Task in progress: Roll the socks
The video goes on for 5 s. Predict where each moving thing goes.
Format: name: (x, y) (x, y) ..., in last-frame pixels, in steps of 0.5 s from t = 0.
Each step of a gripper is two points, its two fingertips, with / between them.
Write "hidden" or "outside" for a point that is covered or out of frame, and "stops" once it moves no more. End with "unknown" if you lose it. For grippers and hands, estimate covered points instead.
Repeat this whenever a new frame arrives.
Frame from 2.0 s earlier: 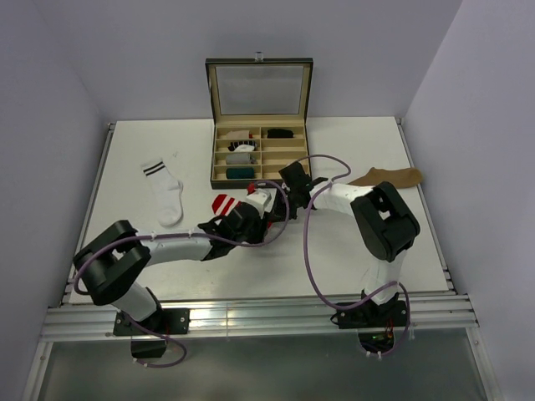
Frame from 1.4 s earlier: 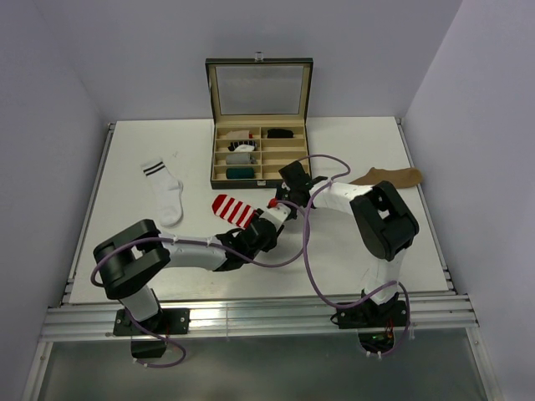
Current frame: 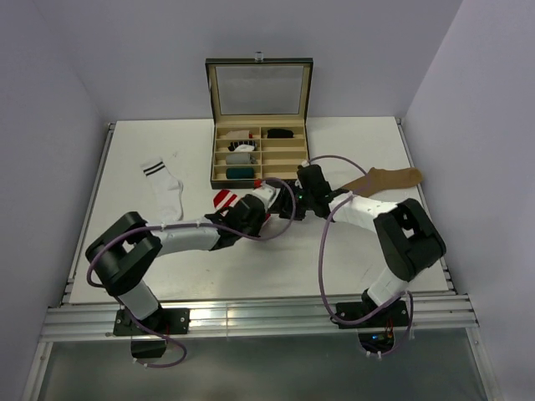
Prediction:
red and white striped sock: (242, 210) (240, 216) (239, 219) (237, 221) (237, 221) (238, 220) (242, 215) stops
robot's left gripper: (260, 224)/(260, 224) (255, 226)/(255, 226) (252, 230)/(252, 230) (250, 230)/(250, 230) (250, 230)/(251, 230) (241, 230)/(249, 224) (255, 222)/(270, 226) (256, 223)/(269, 229) (260, 225)/(268, 229) (264, 226)/(264, 226) (255, 220)/(255, 220)
robot's right gripper: (269, 210)/(279, 215) (267, 202)/(278, 207) (261, 212)/(272, 216) (255, 221)/(265, 225) (251, 221)/(257, 224) (258, 221)/(258, 221) (268, 218)/(268, 218) (268, 218)/(268, 218) (268, 218)/(268, 218) (266, 217)/(272, 219) (268, 212)/(279, 217)

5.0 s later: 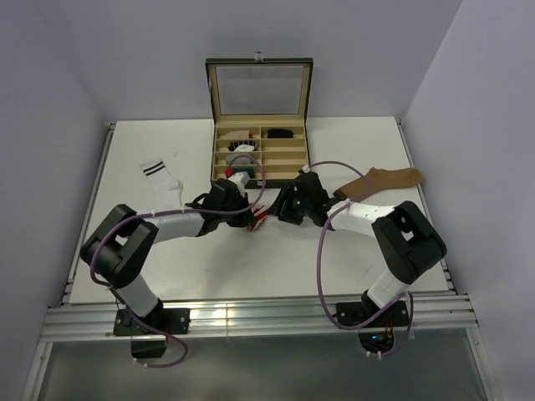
robot's left gripper: (255, 221)/(255, 221) (250, 225)/(250, 225) (251, 225)/(251, 225) (251, 225)/(252, 224) (241, 218)/(251, 218) (252, 220)/(264, 226) (256, 223)/(263, 226) stops
robot's right gripper: (267, 212)/(278, 217) (262, 209)/(272, 215) (254, 214)/(264, 220) (258, 215)/(258, 215) (261, 215)/(261, 215) (261, 218)/(261, 218) (262, 217)/(262, 217) (262, 216)/(266, 217) (261, 201)/(275, 209) (260, 205)/(272, 213) (259, 213)/(269, 219)

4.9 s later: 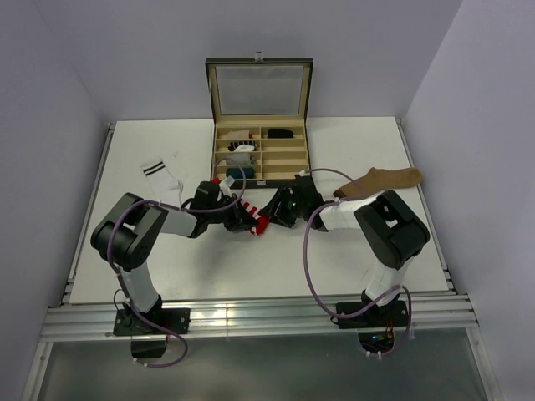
robot's left gripper: (258, 224)/(258, 224) (257, 225)/(259, 224) (241, 220)/(253, 218) (253, 219)/(270, 227) (256, 224)/(265, 229) (261, 226)/(262, 226) (253, 220)/(253, 220) (258, 223)/(258, 223) (259, 223)/(259, 223) (247, 218)/(256, 217) (253, 218)/(265, 224)

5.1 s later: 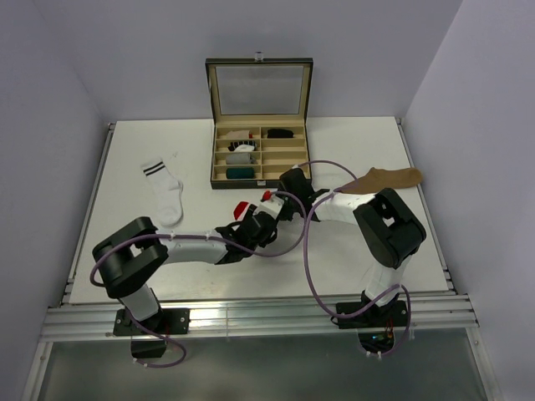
robot's left gripper: (254, 223)/(265, 229) (259, 225)/(265, 229) (263, 227)/(263, 227) (261, 221)/(261, 221) (260, 220)/(260, 220) (261, 220)/(261, 220) (259, 219)/(262, 219) (257, 218)/(269, 225) (258, 221)/(270, 229) (265, 224)/(265, 224) (259, 218)/(259, 218)
robot's right gripper: (265, 215)/(265, 215) (266, 215)/(266, 215) (263, 212)/(272, 217) (262, 204)/(275, 213) (263, 208)/(275, 217) (261, 205)/(273, 213) (268, 209)/(268, 209) (269, 212)/(269, 212) (267, 214)/(268, 214) (268, 213)/(269, 213) (263, 203)/(275, 211)

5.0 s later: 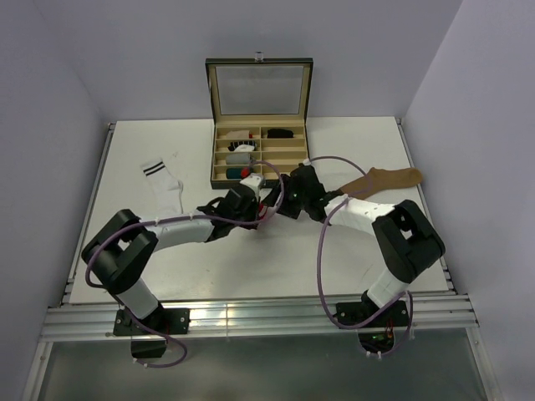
robot's left gripper: (258, 218)/(258, 218) (258, 220)/(258, 220) (264, 222)/(264, 222) (261, 221)/(264, 221) (259, 221)/(269, 225) (261, 221)/(270, 226) (266, 224)/(266, 224) stops
robot's right gripper: (263, 202)/(276, 210) (261, 199)/(275, 208) (264, 208)/(275, 215) (269, 213)/(269, 213) (267, 214)/(269, 215) (266, 214)/(268, 215) (267, 212)/(270, 213) (266, 204)/(276, 211) (266, 203)/(281, 212) (264, 206)/(278, 216) (263, 208)/(275, 216)

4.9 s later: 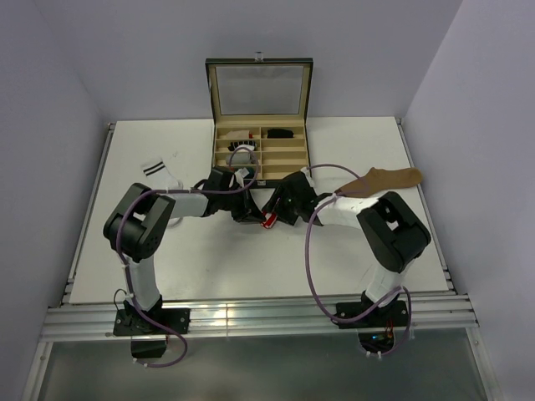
red and white striped sock: (268, 217) (269, 214) (273, 210) (291, 180) (297, 156) hidden hidden hidden hidden hidden hidden
robot's left gripper: (265, 220)/(265, 220) (265, 219)/(265, 219) (244, 199)/(248, 197) (180, 173)/(206, 163) (140, 176)/(171, 163) (125, 175)/(156, 162) (127, 175)/(157, 162) stops
robot's right gripper: (263, 209)/(276, 217) (265, 209)/(272, 213) (269, 206)/(276, 207) (280, 169)/(287, 165) (290, 149)/(294, 143) (286, 135)/(289, 128) (282, 141)/(284, 135) (280, 143)/(282, 136) (280, 148)/(281, 142) stops

